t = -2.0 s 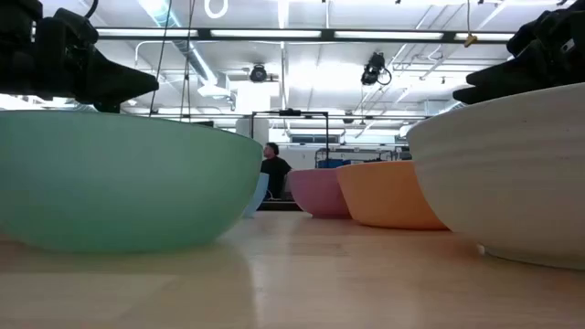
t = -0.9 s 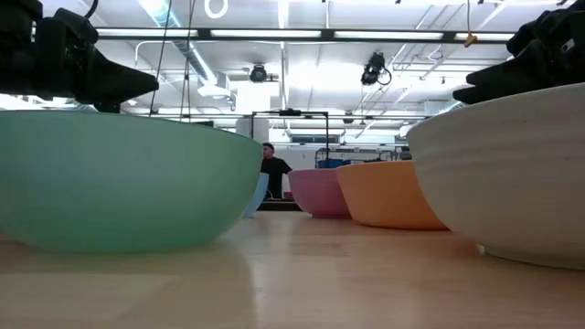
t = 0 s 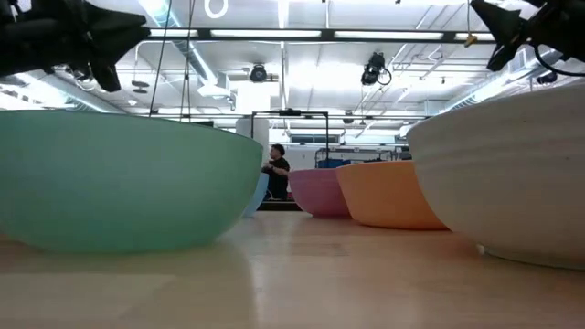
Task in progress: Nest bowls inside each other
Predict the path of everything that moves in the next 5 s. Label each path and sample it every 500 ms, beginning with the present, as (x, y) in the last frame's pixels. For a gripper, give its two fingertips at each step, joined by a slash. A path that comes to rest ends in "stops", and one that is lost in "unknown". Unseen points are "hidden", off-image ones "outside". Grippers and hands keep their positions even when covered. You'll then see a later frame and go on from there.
green bowl: (120, 180) (120, 180) (120, 180) (120, 180) (120, 180) (120, 180) (120, 180) (123, 178) (140, 181) (178, 138) (198, 81)
orange bowl: (407, 195) (407, 195) (407, 195) (407, 195) (407, 195) (407, 195) (407, 195) (403, 194) (392, 194) stops
robot's left gripper: (148, 28)/(144, 18) (143, 4)/outside (161, 28)/(158, 18) (181, 57)/(181, 50) (209, 15)/(210, 7) (207, 17)/(208, 8) (186, 51)/(188, 44) stops
robot's right gripper: outside outside/(460, 12) (413, 42)/(411, 55) (384, 47)/(387, 54) (337, 81)/(341, 91) (273, 97)/(285, 123) (246, 129)/(263, 158) (244, 159)/(262, 183) (237, 169)/(254, 189) (242, 175)/(242, 175) (237, 116)/(238, 116)

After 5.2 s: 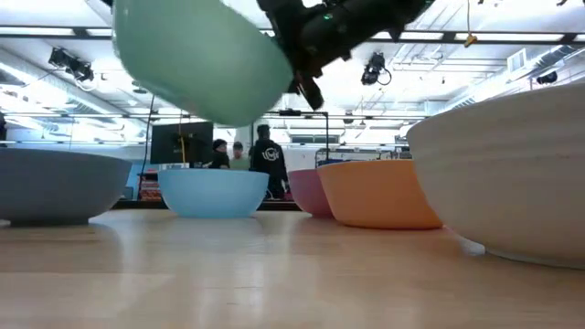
green bowl: (200, 55) (228, 96) (221, 145) (216, 176) (216, 179) (217, 180) (220, 180) (221, 174) (222, 169) (219, 174) (218, 177)
robot's left gripper: (192, 43)/(194, 35) outside (200, 9)/outside (200, 9)/outside (200, 10)/(201, 0) (200, 10)/(201, 0) (200, 10)/(201, 0) (200, 10)/(201, 1) (196, 18)/(197, 9) stops
robot's right gripper: (238, 92)/(238, 92) (257, 102)/(257, 102) (245, 137)/(245, 137) (239, 140)/(249, 144) (240, 123)/(249, 125) (251, 149)/(258, 150) (257, 162)/(261, 163) (254, 160)/(254, 161) (252, 127)/(252, 127) (262, 134)/(262, 134) (271, 135)/(271, 135)

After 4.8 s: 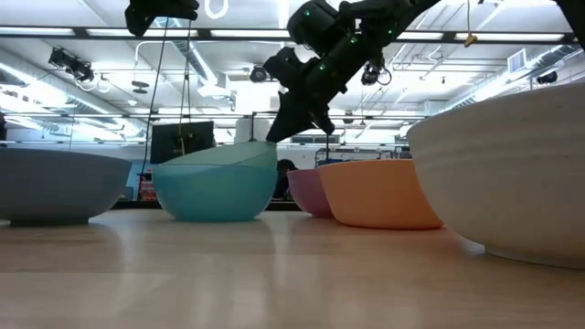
orange bowl: (389, 194) (389, 194) (389, 194) (389, 194) (389, 194) (389, 194) (389, 194) (389, 194) (389, 194) (388, 191) (381, 179)
robot's left gripper: (197, 16)/(199, 7) (184, 64)/(185, 60) (219, 122)/(217, 126) (223, 135)/(221, 138) (218, 154)/(215, 156) (208, 163)/(205, 165) (256, 44)/(254, 37) outside (142, 41)/(142, 35) (130, 77)/(130, 74) (128, 78)/(128, 75)
robot's right gripper: (268, 141)/(268, 141) (287, 82)/(287, 82) outside outside outside outside (410, 43)/(410, 43) (428, 132)/(432, 134) (423, 169)/(434, 174) (427, 184)/(433, 187) (406, 162)/(406, 163)

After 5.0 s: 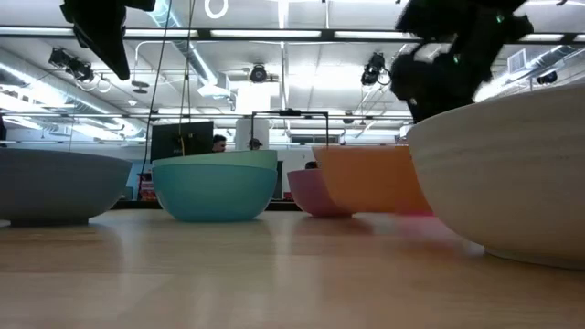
orange bowl: (381, 179) (262, 88) (229, 145) (226, 170) stops
grey bowl: (46, 186) (46, 186) (46, 186) (46, 186) (46, 186) (46, 186) (46, 186) (46, 186) (44, 186) (36, 181) (39, 175)
robot's left gripper: (128, 78)/(128, 75) (123, 80)/(123, 78) (74, 86)/(73, 84) (41, 88)/(39, 86) (29, 129)/(29, 128) (29, 145)/(34, 146) (30, 158)/(35, 161) (28, 161)/(32, 165) (24, 166)/(27, 171) (23, 170)/(23, 170) (28, 171)/(29, 171)
robot's right gripper: (406, 162)/(406, 163) (293, 95)/(293, 95) (260, 131)/(261, 131) (262, 108)/(271, 113) (281, 24)/(288, 31) (280, 16)/(288, 24) stops

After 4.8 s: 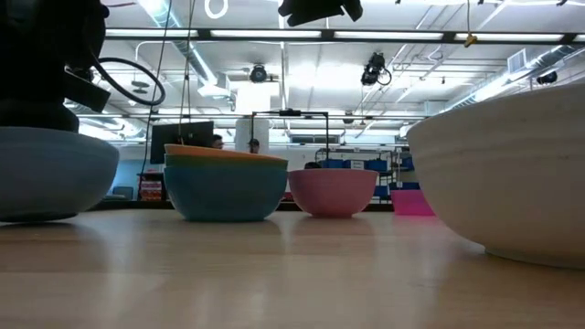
grey bowl: (32, 174) (50, 178) (63, 181) (71, 179) (98, 170) (148, 157) (198, 144) (219, 152) (220, 164) stops
robot's left gripper: (23, 170)/(23, 170) (45, 180)/(48, 182) (47, 182)/(52, 183) (49, 176)/(52, 175) (126, 71)/(126, 70) (189, 68)/(189, 67) (194, 121)/(194, 121) (201, 132)/(207, 130) (209, 80)/(215, 76) (160, 69)/(164, 67) (132, 64)/(131, 61)
robot's right gripper: (281, 14)/(288, 22) (281, 14)/(288, 22) (281, 14)/(288, 22) (281, 13)/(288, 21) (284, 16)/(290, 24) (300, 9)/(307, 14) (329, 24)/(336, 26) (333, 36)/(339, 38) (343, 105)/(350, 108) (330, 140)/(335, 148) (339, 158)/(341, 160)

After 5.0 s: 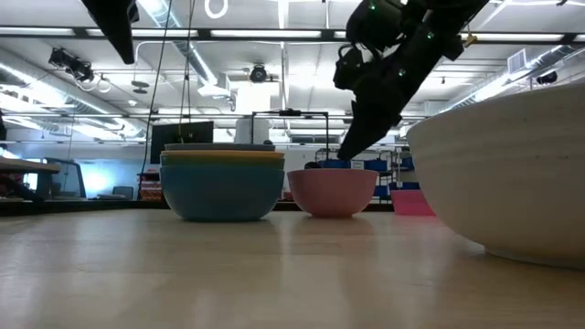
pink bowl: (333, 193) (333, 193) (325, 170) (304, 131) (247, 90) (221, 133) (222, 133) (225, 147) (227, 157) stops
robot's left gripper: (132, 64)/(131, 61) (132, 61)/(132, 58) (141, 59)/(141, 55) (143, 59)/(143, 56) (144, 59)/(145, 56) (144, 59)/(145, 56) (147, 59)/(148, 56) (144, 60)/(146, 57) (143, 60)/(145, 58) (135, 65)/(136, 63) (113, 94)/(113, 95)
robot's right gripper: (339, 158)/(341, 160) (354, 178)/(355, 177) (352, 178)/(352, 178) (298, 100)/(298, 100) (234, 66)/(234, 66) (232, 96)/(236, 103) (225, 50)/(231, 59) (224, 128)/(232, 132) (251, 101)/(256, 105) (445, 76)/(446, 78) (536, 129)/(532, 132)

